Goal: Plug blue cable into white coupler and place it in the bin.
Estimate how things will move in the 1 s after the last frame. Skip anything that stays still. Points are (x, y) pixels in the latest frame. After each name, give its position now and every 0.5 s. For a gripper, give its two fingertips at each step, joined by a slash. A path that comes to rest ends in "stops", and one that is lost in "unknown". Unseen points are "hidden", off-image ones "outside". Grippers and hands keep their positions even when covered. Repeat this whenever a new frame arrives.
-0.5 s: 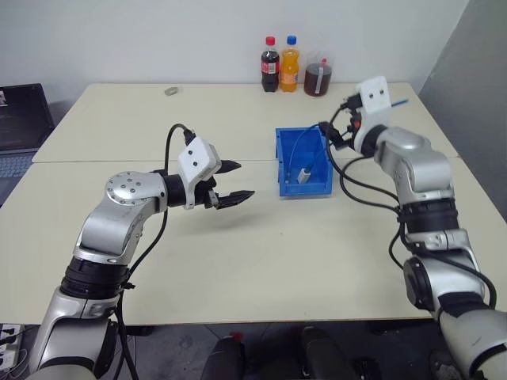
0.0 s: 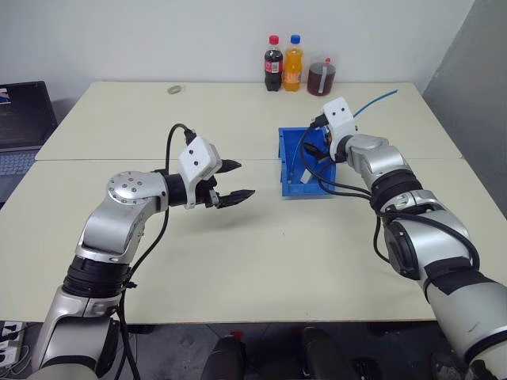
blue cable: (330, 139) (324, 138) (317, 138)
white coupler: (306, 176) (311, 177) (317, 178)
left gripper: (255, 192)/(242, 165) (253, 186)/(238, 160) (250, 180)/(234, 155)
right gripper: (303, 144)/(320, 133) (315, 134)/(338, 120) (327, 123)/(356, 108)

